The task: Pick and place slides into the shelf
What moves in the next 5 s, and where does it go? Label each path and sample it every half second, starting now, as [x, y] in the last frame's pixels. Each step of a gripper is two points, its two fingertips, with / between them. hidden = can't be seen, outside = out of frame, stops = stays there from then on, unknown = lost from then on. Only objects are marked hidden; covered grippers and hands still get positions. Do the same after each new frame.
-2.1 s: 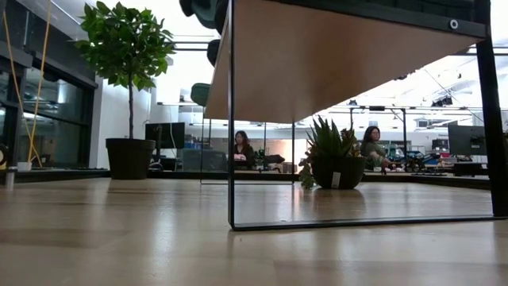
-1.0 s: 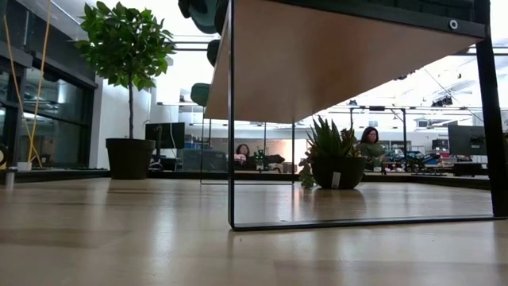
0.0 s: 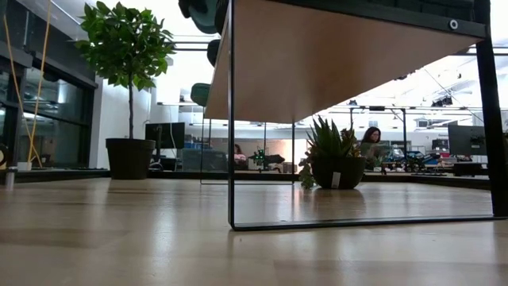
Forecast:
left gripper: [187, 17]/[202, 10] [188, 15]/[206, 10] [214, 26]/[226, 19] [214, 26]/[226, 19] [214, 26]/[226, 19] [213, 27]/[225, 20] [217, 26]/[229, 19] stops
right gripper: outside outside outside outside outside outside outside outside [337, 46]/[337, 37] [327, 54]/[327, 45] [325, 57]/[325, 48]

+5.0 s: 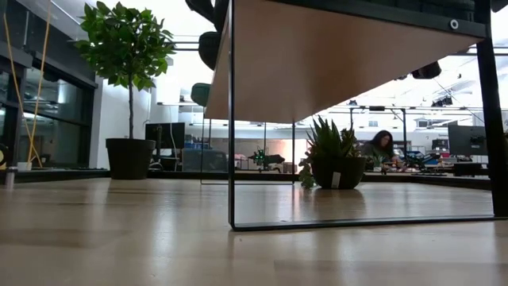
green slide sandal: hidden hidden hidden [271, 76] [271, 77] [264, 81] [260, 81] [257, 81] [253, 81] stops
black shoe: [282, 48] [282, 48] [276, 48] [273, 48] stops
right gripper: [325, 57]/[325, 48] [321, 63]/[321, 53] [320, 67]/[320, 58] [319, 71]/[319, 61] [321, 75]/[321, 65] [311, 82]/[311, 72] [307, 82]/[307, 72] [304, 84]/[304, 74] [301, 84]/[301, 75] [315, 95]/[308, 64] [345, 102]/[327, 57]

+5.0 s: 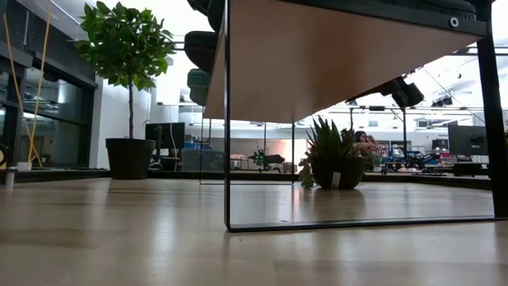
left gripper: [220, 21]/[232, 16] [220, 13]/[232, 8] outside outside outside [148, 10]/[143, 7] [149, 22]/[144, 19] [151, 40]/[146, 37] [150, 57]/[146, 53] [146, 64]/[142, 60] [137, 56]/[133, 52]
right gripper: [345, 102]/[327, 57] [365, 67]/[353, 33] outside outside outside [393, 38]/[393, 33] [389, 45]/[389, 40] [386, 51]/[386, 46] stops

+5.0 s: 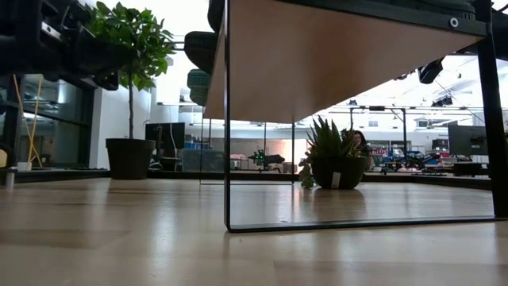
left gripper: [137, 56]/[133, 52] [125, 64]/[121, 60] [116, 79]/[113, 75] [117, 84]/[115, 80] stops
right gripper: [386, 52]/[386, 47] [386, 32]/[386, 27] [383, 43]/[383, 38] [382, 57]/[383, 53] [383, 68]/[384, 64] [389, 79]/[391, 76] stops

